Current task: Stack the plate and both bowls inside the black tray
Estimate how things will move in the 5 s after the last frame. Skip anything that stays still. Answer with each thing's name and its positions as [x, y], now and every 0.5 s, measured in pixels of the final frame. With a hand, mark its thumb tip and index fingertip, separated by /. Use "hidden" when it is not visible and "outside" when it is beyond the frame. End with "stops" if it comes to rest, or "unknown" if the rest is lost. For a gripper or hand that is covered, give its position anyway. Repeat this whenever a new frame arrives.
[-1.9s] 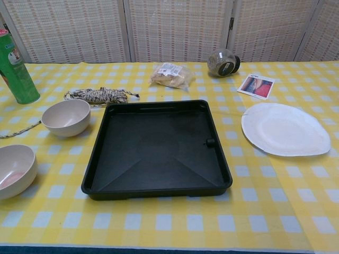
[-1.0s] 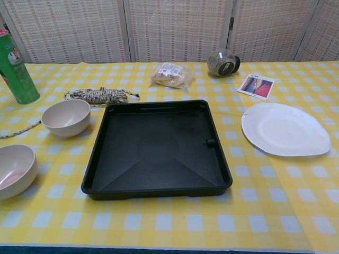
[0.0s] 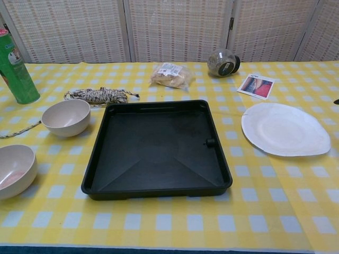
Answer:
white paper plate: [286, 130] [286, 130] [286, 130] [286, 130] [286, 130] [286, 130] [287, 125] [289, 101] [228, 106] [170, 123] [150, 137]
right robot hand: [338, 153]/[338, 140] [337, 159]/[333, 147] [323, 154]/[319, 145] [322, 152]/[317, 146] [322, 156]/[317, 149] [312, 155]/[308, 149] [309, 146]/[313, 144] [312, 122]/[318, 120] [257, 125]/[262, 122] [202, 140]/[203, 135] [179, 152]/[173, 145]

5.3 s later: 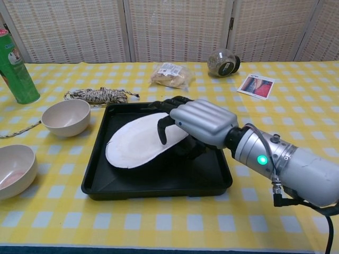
beige bowl with pink stain: [7, 172] [7, 172] [7, 172] [7, 172] [7, 172] [7, 172] [7, 172] [8, 171] [10, 168] [20, 159] [50, 128]
right robot hand: [175, 151]/[164, 144] [192, 151]/[166, 114] [204, 152]/[171, 97] outside outside outside outside outside outside outside outside
left robot hand: outside outside outside outside outside outside outside [0, 190]/[0, 176] [0, 186]/[0, 176] [0, 177]/[0, 168] [24, 148]/[24, 142]

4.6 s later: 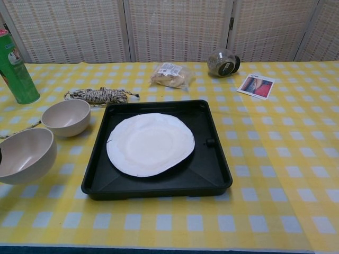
beige bowl with pink stain: [23, 156] [59, 117] [113, 116] [147, 126] [154, 128] [154, 131] stops
left robot hand: [0, 174]/[0, 165] [33, 138]/[33, 133] [90, 135]/[91, 130] [126, 141]/[128, 137] [136, 141]/[137, 137] [134, 144]/[153, 110] [77, 132]/[92, 110] [51, 128]/[62, 111] [52, 132]/[62, 117] [60, 133]/[63, 123] [63, 127]/[64, 119]

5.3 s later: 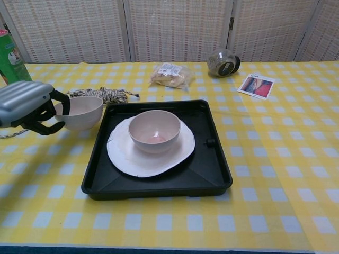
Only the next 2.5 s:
beige bowl: [78, 113] [93, 106] [132, 107] [153, 115] [156, 124] [155, 126]
left robot hand: [65, 123]/[65, 115] [73, 117]/[74, 110] [112, 120]/[113, 112] [133, 125]/[135, 118] [140, 132]/[142, 124] [133, 142]/[156, 98]

